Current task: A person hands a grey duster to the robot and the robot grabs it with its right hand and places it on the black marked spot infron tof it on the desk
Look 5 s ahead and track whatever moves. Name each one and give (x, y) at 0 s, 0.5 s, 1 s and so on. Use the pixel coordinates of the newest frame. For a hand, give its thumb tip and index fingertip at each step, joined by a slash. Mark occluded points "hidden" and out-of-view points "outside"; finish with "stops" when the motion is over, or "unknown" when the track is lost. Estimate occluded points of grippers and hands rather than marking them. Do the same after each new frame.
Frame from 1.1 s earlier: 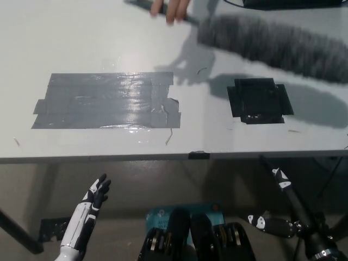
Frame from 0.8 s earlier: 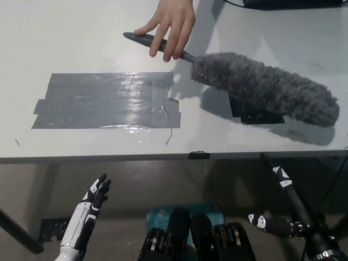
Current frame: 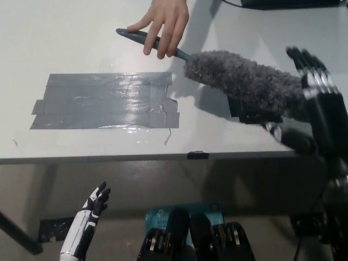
grey duster: (237, 77) (248, 59) (238, 68) (247, 59) (262, 43) (264, 72) (258, 101) (259, 107) (259, 110) stops
human hand: (128, 29)/(146, 53) (130, 18)/(150, 40) (129, 10)/(149, 34) (158, 0)/(175, 12) outside outside outside outside outside outside outside
left robot hand: (101, 201)/(104, 183) (104, 203)/(108, 185) (107, 209)/(111, 191) (109, 212)/(114, 194) (109, 211)/(114, 192) (109, 209)/(114, 191) (111, 210)/(115, 192) (113, 211)/(115, 192) (116, 212)/(115, 192) (116, 212)/(115, 192) (114, 222)/(114, 204)
right robot hand: (261, 124)/(288, 49) (243, 87)/(251, 20) (235, 89)/(235, 32) (243, 83)/(246, 18) (263, 70)/(271, 8) (257, 89)/(266, 47) (244, 117)/(250, 66) (251, 123)/(243, 80) (253, 120)/(258, 69) (261, 124)/(274, 60) (256, 219)/(278, 146)

